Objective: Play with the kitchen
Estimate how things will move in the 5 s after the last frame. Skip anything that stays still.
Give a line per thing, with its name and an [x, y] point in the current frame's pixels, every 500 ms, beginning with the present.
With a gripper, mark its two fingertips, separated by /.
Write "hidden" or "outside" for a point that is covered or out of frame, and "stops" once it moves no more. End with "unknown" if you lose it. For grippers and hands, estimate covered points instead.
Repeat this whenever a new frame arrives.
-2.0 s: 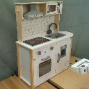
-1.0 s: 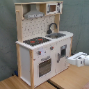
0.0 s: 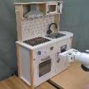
gripper: [58, 53]/[63, 50] [55, 51]/[60, 49] [55, 49]/[60, 47] [53, 49]/[58, 47] [52, 49]/[57, 47] [51, 49]/[55, 47] [48, 49]/[53, 47] [51, 48]/[51, 48] stops

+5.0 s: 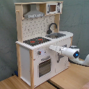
gripper: [51, 48]/[51, 48] [51, 48]/[51, 48] [51, 48]/[51, 48] [51, 48]/[51, 48] [51, 48]/[51, 48] [49, 46]/[51, 51] [50, 48]/[52, 54] [51, 50]/[53, 56] [53, 51]/[55, 57] [54, 48]/[54, 55] [53, 50]/[53, 57]

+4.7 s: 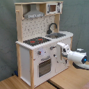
white oven door with window and grey handle: [45, 68] [45, 68] [45, 68] [45, 68] [45, 68] [45, 68] [45, 68] [45, 69] [46, 69] [47, 70] [47, 71]
gripper: [53, 47]/[54, 55] [53, 51]/[53, 58] [52, 53]/[53, 60] [51, 54]/[52, 60] [49, 54]/[50, 60] [48, 56]/[48, 59] [48, 57]/[48, 57] [49, 58]/[49, 58] [50, 58]/[50, 58] [50, 59]/[50, 59] [51, 60]/[51, 60]

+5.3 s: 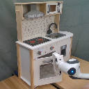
white oven door with window and grey handle: [48, 71] [49, 72] [49, 73] stops
gripper: [52, 60]/[52, 60] [52, 61]/[52, 61] [52, 63]/[52, 63] [53, 61]/[53, 65] [53, 59]/[54, 67] [54, 54]/[55, 62] [57, 50]/[57, 58] [59, 47]/[60, 55] [61, 44]/[63, 51] [63, 40]/[65, 47] [64, 35]/[67, 43]

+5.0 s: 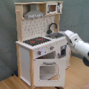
gripper: [64, 35]/[67, 43] [66, 32]/[69, 39] [67, 32]/[72, 39] [69, 36]/[74, 41] [69, 38]/[75, 43] [69, 39]/[76, 44] [69, 43]/[76, 47] [68, 45]/[75, 49] [66, 47]/[73, 50] [64, 48]/[71, 51] [62, 50]/[69, 52]

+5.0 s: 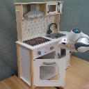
white oven door with window and grey handle: [50, 73] [50, 73] [50, 73] [50, 73] [50, 73] [50, 73] [50, 73] [50, 73] [50, 73] [50, 74] [50, 76]
gripper: [62, 50]/[69, 52] [60, 52]/[67, 54] [58, 54]/[65, 56] [57, 56]/[64, 57] [56, 58]/[63, 59] [58, 59]/[61, 59] [60, 60]/[60, 60] [60, 62]/[60, 62] [59, 63]/[59, 63] [58, 65]/[58, 65] [56, 66]/[56, 66]

